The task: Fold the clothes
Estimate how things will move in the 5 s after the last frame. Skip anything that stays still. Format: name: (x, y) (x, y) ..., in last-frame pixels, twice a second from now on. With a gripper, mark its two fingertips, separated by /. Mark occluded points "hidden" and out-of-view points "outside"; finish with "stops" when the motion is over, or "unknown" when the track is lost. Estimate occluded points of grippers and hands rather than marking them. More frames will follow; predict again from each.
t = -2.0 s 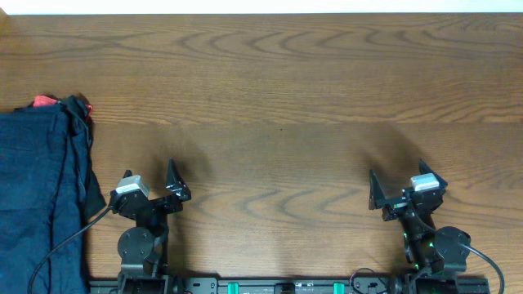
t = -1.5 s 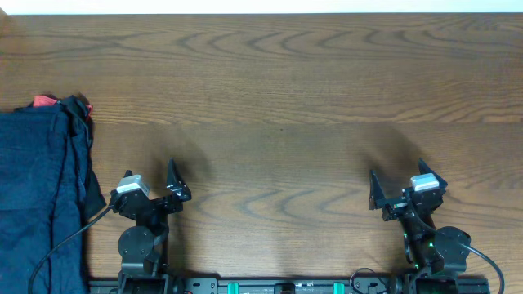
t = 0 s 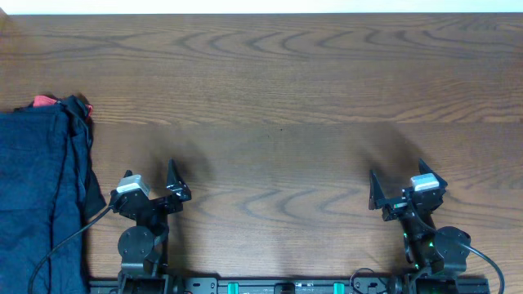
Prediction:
robot's left gripper: (133, 165)/(175, 157) (133, 165)/(175, 157) (133, 165)/(175, 157) (133, 165)/(175, 157) (133, 165)/(175, 157) (133, 165)/(175, 157) (143, 163)/(165, 159) (155, 162)/(155, 161) (158, 158)/(159, 157) (153, 141)/(154, 141) (102, 160)/(112, 154)

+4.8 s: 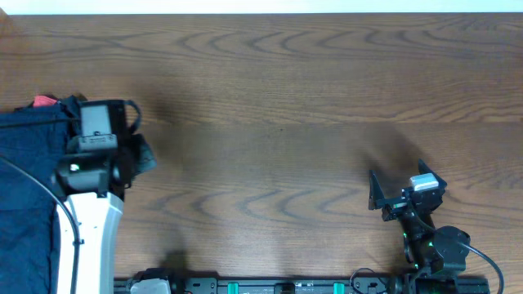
navy blue shorts: (39, 203) (39, 203) (39, 203) (39, 203) (39, 203) (39, 203) (39, 201) (54, 191) (91, 171) (173, 159) (203, 152)
robot's left gripper: (127, 148)/(133, 146) (79, 174)/(91, 164) (50, 163)/(68, 147) (35, 175)/(54, 159) (40, 183)/(63, 164) (46, 181)/(64, 168) (49, 174)/(49, 173) (46, 140)/(47, 140) (108, 71)/(109, 70) (200, 56)/(201, 56) (225, 58)/(226, 58)

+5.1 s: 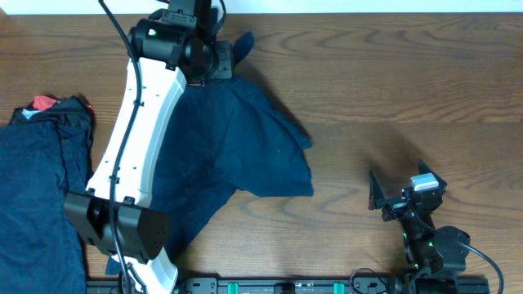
navy blue shorts: (206, 150) (226, 142) (266, 145) (266, 152) (275, 158) (278, 160) (282, 161) stops
robot's left gripper: (228, 59)/(229, 59) (273, 47)/(274, 47) (325, 69)/(326, 70) (351, 109)/(352, 109) (355, 115)/(378, 133) (293, 76)/(330, 90) (234, 107)/(251, 107) (226, 157)/(243, 155) (202, 195)/(221, 187) (191, 227)/(218, 206) (183, 226)/(207, 199)
robot's right gripper: (373, 171)/(417, 161) (369, 172)/(411, 161) (368, 178)/(406, 170) (375, 188)/(418, 178) (374, 195)/(416, 185) (365, 206)/(403, 196) (360, 194)/(394, 193) (361, 172)/(397, 176) (355, 179)/(389, 179) (351, 187)/(384, 185) (349, 191)/(380, 188)

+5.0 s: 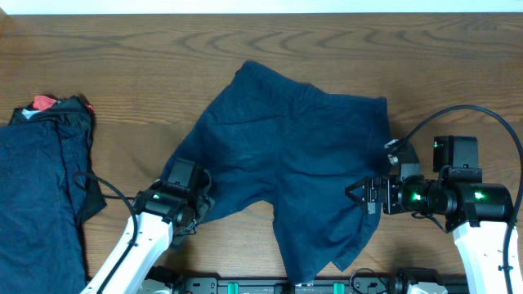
navy blue shorts: (284, 162) (284, 162) (284, 162) (284, 162) (280, 161) (260, 155) (245, 152) (238, 150) (234, 149) stops
robot's left gripper: (183, 226)/(207, 199) (189, 196)/(189, 196) (174, 213)/(191, 187) (185, 230)/(203, 207) (197, 203)/(198, 202) (162, 163)/(162, 163) (130, 99)/(139, 89) (151, 104)/(160, 96) (170, 139)/(189, 131) (198, 199)/(218, 191) (208, 209)/(227, 201)
robot's right gripper: (349, 191)/(380, 188) (348, 195)/(379, 192) (348, 197)/(379, 194) (348, 197)/(379, 193) (348, 198)/(379, 193) (348, 199)/(379, 194) (348, 200)/(379, 196) (350, 199)/(382, 193) (356, 179)/(390, 184) (352, 145)/(384, 150) (335, 144)/(364, 149)

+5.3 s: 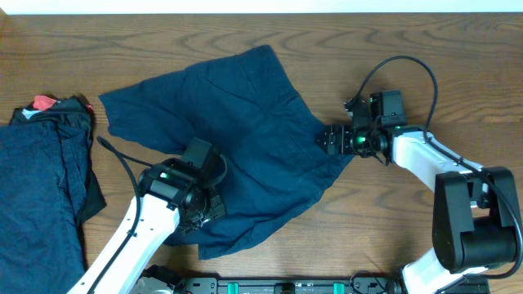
navy blue shorts: (234, 149) (230, 149) (245, 147) (260, 145) (271, 139) (268, 122) (267, 120) (267, 120) (267, 120) (271, 116) (277, 110)
robot's left gripper: (206, 213)/(226, 205) (206, 227)/(225, 218) (222, 226)/(242, 218) (230, 233)/(252, 226) (239, 221)/(240, 221) (210, 158)/(213, 156) (184, 184)/(214, 169) (201, 207)/(229, 192) (225, 179)/(226, 179) (221, 178)/(222, 178) (198, 140)/(198, 140)
robot's right gripper: (318, 141)/(345, 143) (330, 153)/(330, 153) (382, 137)/(382, 137) (363, 141)/(364, 141) (361, 144)/(361, 144) (361, 147)/(361, 147) (361, 149)/(361, 149) (361, 147)/(361, 147) (361, 146)/(361, 146) (362, 144)/(362, 144) (380, 109)/(380, 109)

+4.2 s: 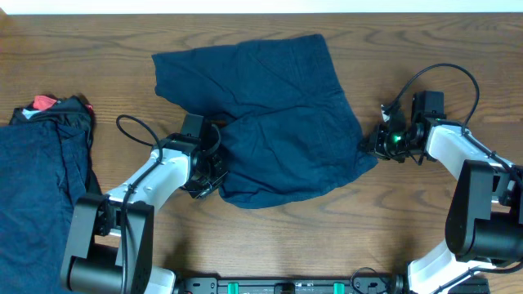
navy blue shorts: (267, 120) (273, 114) (279, 107) (285, 110) (290, 118) (294, 123) (290, 124) (292, 73) (289, 56) (278, 89) (274, 101)
robot's left gripper: (225, 179)/(226, 178) (213, 166)/(214, 165) (192, 123)/(193, 122) (168, 91)/(169, 91) (128, 85)/(129, 85) (175, 66)/(176, 66) (202, 64)/(203, 64) (197, 16)/(198, 16) outside (178, 84)/(180, 84) (167, 90)/(191, 87)
robot's right gripper: (361, 146)/(361, 146) (369, 127)/(369, 127) (391, 100)/(391, 100) (419, 70)/(419, 70) (442, 65)/(442, 65) (412, 81)/(412, 81) (396, 80)/(396, 80) (400, 39)/(400, 39) outside (386, 75)/(386, 75) (366, 77)/(378, 79)

